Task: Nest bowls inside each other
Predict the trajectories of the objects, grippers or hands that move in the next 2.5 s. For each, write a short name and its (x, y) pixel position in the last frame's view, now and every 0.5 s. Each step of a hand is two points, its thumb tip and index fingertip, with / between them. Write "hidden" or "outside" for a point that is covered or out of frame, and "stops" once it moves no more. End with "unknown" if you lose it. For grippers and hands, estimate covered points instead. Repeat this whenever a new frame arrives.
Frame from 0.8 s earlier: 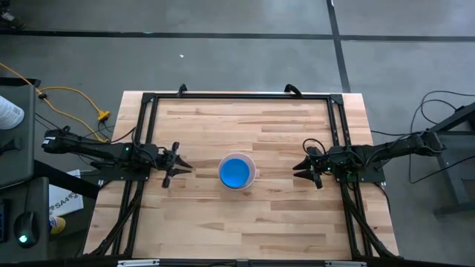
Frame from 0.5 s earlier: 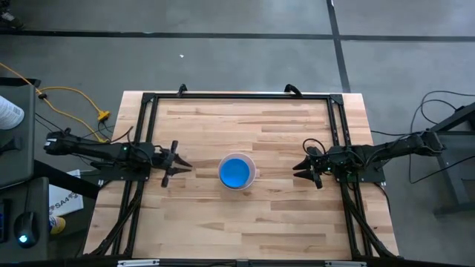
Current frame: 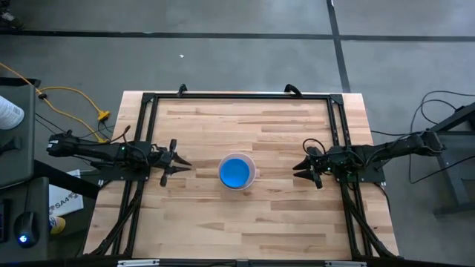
human hand: outside outside outside (0, 266)/(4, 251) (0, 250)/(6, 229) (7, 241)/(15, 222)

